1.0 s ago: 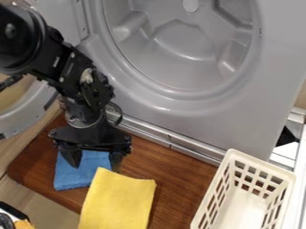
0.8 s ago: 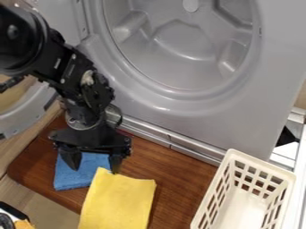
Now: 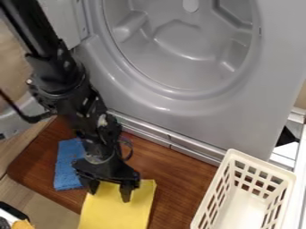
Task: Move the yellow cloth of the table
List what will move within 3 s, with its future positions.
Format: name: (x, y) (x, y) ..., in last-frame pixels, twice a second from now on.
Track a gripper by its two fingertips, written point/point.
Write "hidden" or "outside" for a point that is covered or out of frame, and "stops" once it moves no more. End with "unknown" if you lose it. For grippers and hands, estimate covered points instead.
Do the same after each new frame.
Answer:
yellow cloth: (118, 204) (118, 204) (128, 199) (157, 185) (168, 181) (174, 180) (177, 180)
blue cloth: (82, 162) (82, 162) (87, 160) (95, 157) stops
black robot gripper: (93, 195)/(126, 202) (95, 199)/(127, 209) (107, 192)/(138, 202) (136, 176)/(166, 187) (149, 168)/(179, 179) (157, 162)/(187, 174) (162, 158)/(193, 171)

